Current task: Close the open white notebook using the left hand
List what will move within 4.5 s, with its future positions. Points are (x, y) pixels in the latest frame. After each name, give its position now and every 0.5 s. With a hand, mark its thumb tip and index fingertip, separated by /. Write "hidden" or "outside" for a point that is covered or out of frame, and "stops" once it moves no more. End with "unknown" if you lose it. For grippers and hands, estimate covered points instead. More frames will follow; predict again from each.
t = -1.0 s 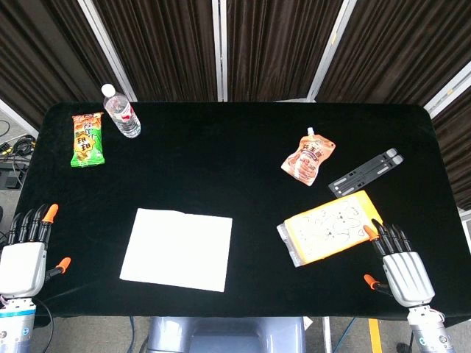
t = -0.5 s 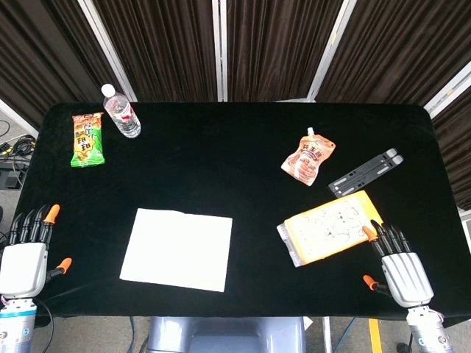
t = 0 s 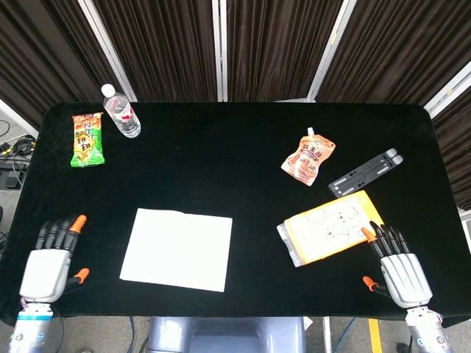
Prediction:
white notebook: (178, 249) (178, 249) (178, 249) (178, 249) (178, 247) (183, 242) (191, 241) (195, 244) stops
left robot hand: (87, 271)/(83, 217) (119, 285)/(130, 235) (128, 284)/(140, 237) (135, 282)/(150, 239) (139, 278)/(155, 236) (147, 261)/(162, 221) (158, 246)/(172, 208) (165, 243)/(178, 206) (158, 250)/(172, 206) (147, 251)/(158, 205)
right robot hand: (364, 278)/(363, 229) (366, 277)/(366, 227) (365, 278)/(364, 228) (364, 278)/(363, 229) (364, 279)/(362, 230) (365, 277)/(365, 227) (368, 274)/(370, 224) stops

